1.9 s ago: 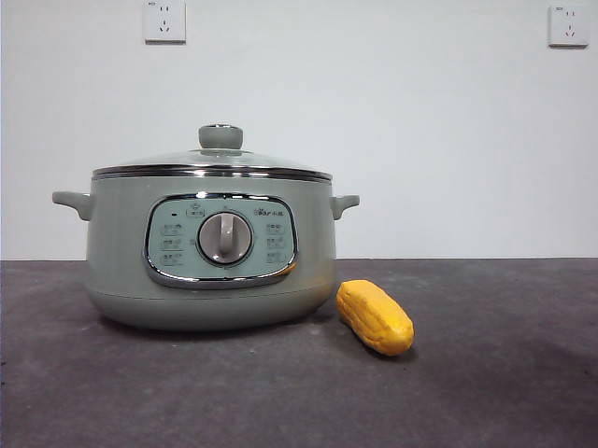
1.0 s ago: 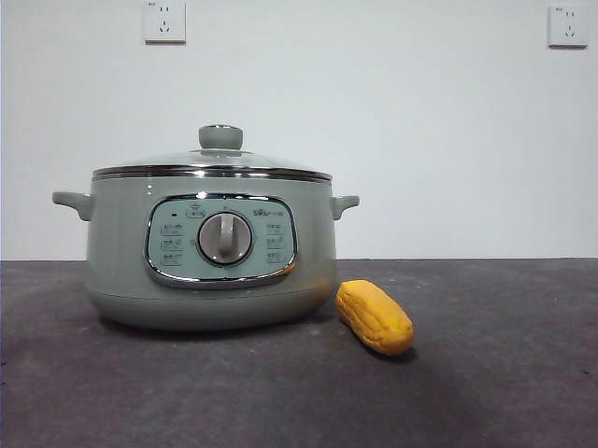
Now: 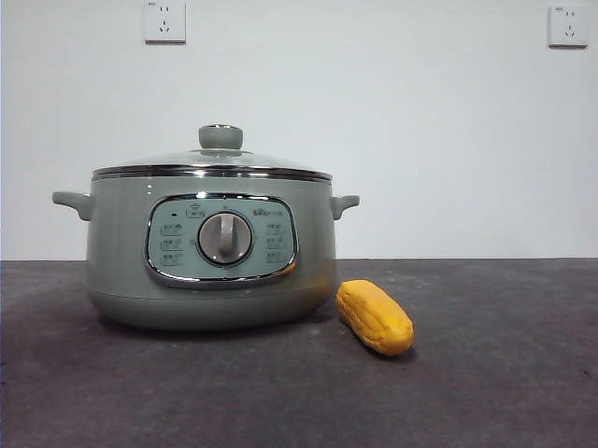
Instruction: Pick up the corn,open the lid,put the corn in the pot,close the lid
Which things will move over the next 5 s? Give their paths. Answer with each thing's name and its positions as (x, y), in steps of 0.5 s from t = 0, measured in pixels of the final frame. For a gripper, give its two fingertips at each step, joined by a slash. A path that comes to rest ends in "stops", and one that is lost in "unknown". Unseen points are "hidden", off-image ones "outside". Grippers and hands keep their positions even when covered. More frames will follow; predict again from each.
yellow corn cob: (375, 317) (375, 317) (375, 317) (375, 317) (383, 300) (458, 80) (537, 0) (539, 0) (540, 0) (536, 0) (355, 11)
glass pot lid with knob: (213, 159) (213, 159) (213, 159) (213, 159) (213, 159) (213, 159) (213, 159) (213, 159) (211, 155) (190, 83) hidden
left gripper: outside outside outside outside outside (70, 34)/(112, 10) (172, 103)/(232, 101) (195, 131)/(240, 131) (205, 140)/(242, 140) (179, 58)/(221, 56) outside
right gripper: outside outside (370, 235)/(463, 264) (360, 327)/(430, 335) (383, 313)/(421, 307) (452, 96)/(500, 91) outside outside outside outside outside

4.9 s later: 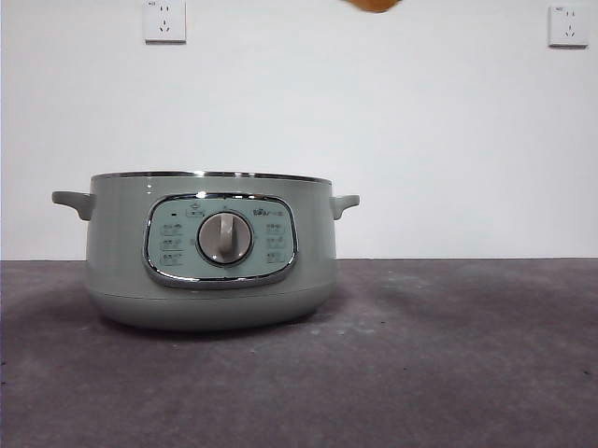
yellow corn cob: (372, 0) (240, 89) hidden hidden hidden hidden hidden hidden hidden hidden hidden
glass pot lid with knob: hidden hidden hidden hidden hidden (39, 0) (152, 51) (213, 124) (214, 150) (213, 156) (215, 158)
left gripper: outside outside outside outside outside outside (168, 34)/(213, 28) (205, 99)/(245, 98) (207, 133)/(247, 134) (207, 144)/(246, 145) (209, 146)/(248, 147)
right gripper: outside (233, 93)/(266, 106) (209, 184)/(242, 197) (194, 244)/(243, 254) (199, 153)/(268, 167) outside outside outside outside outside outside

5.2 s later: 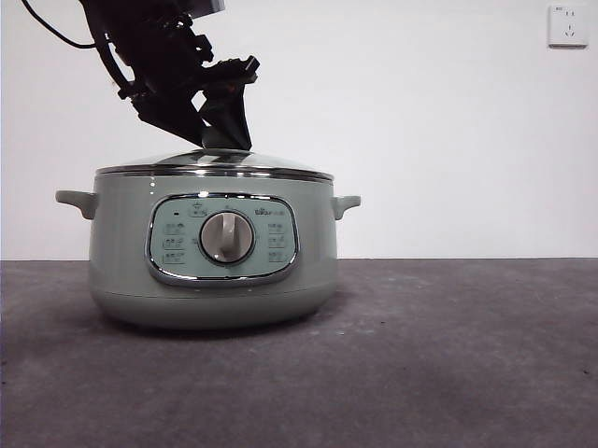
left gripper: (210, 147)/(249, 148) (207, 144)/(246, 145) (171, 59)/(219, 34) outside outside outside outside outside outside outside outside

